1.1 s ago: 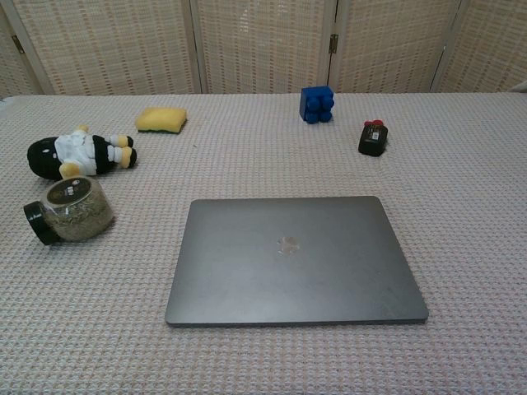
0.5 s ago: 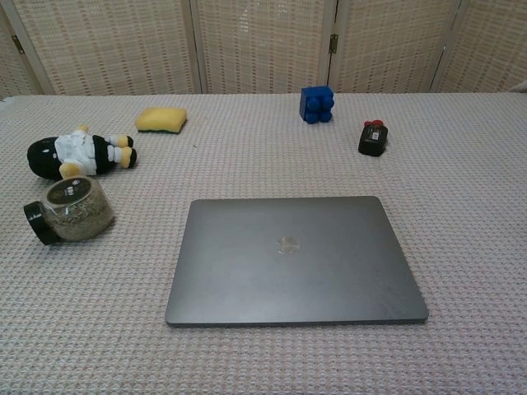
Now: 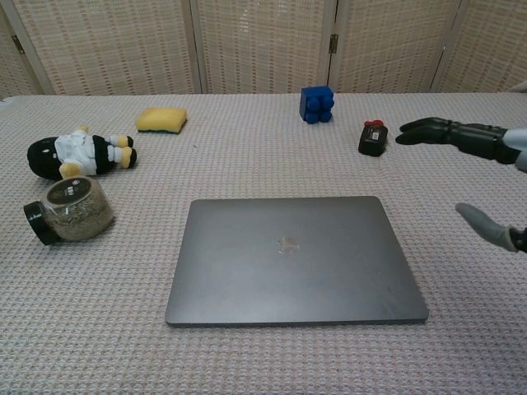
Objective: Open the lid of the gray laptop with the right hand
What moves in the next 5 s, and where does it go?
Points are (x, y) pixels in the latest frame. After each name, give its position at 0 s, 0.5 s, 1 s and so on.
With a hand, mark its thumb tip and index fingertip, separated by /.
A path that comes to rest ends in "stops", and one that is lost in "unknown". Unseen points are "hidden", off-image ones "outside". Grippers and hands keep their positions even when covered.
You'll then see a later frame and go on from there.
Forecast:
gray laptop: (292, 260) (292, 260) (292, 260) (290, 256) (286, 246) (282, 235) (280, 222) (278, 219) (277, 217) stops
left robot hand: outside outside outside outside outside outside (4, 324)/(71, 230) (94, 306)/(155, 239) (154, 290)/(206, 242) (177, 277)/(224, 235) (179, 286)/(226, 247)
right robot hand: (458, 207)/(397, 140) (340, 306)/(279, 223) (301, 330)/(242, 246) (289, 322)/(234, 246) (280, 301)/(228, 239) (272, 271)/(220, 227) (269, 233)/(217, 202) (265, 222)/(214, 192) (262, 217)/(212, 188) (260, 215)/(211, 185) (264, 219)/(217, 190)

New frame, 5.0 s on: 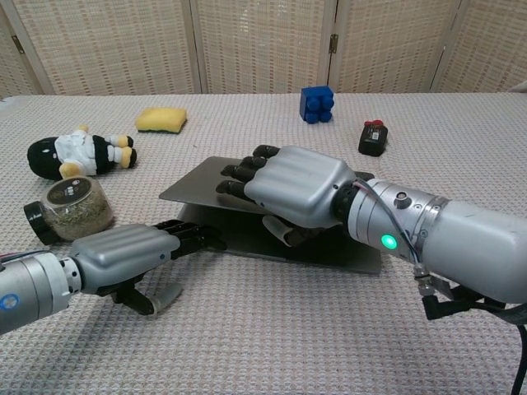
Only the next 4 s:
gray laptop: (277, 213) (278, 210) (280, 198) (286, 167) (289, 156) stops
left robot hand: (179, 286)/(226, 247) (183, 286)/(228, 245) (184, 287)/(229, 247) (185, 289)/(231, 249) (186, 290)/(231, 249) (185, 289)/(231, 249) (160, 243)/(205, 198) (76, 170)/(104, 121) (0, 136)/(8, 86)
right robot hand: (264, 219)/(217, 190) (273, 208)/(228, 178) (285, 149)/(245, 117) (306, 90)/(273, 58) (326, 69)/(299, 40) (345, 59)/(323, 32) (373, 42)/(352, 12) (417, 32)/(399, 0) outside

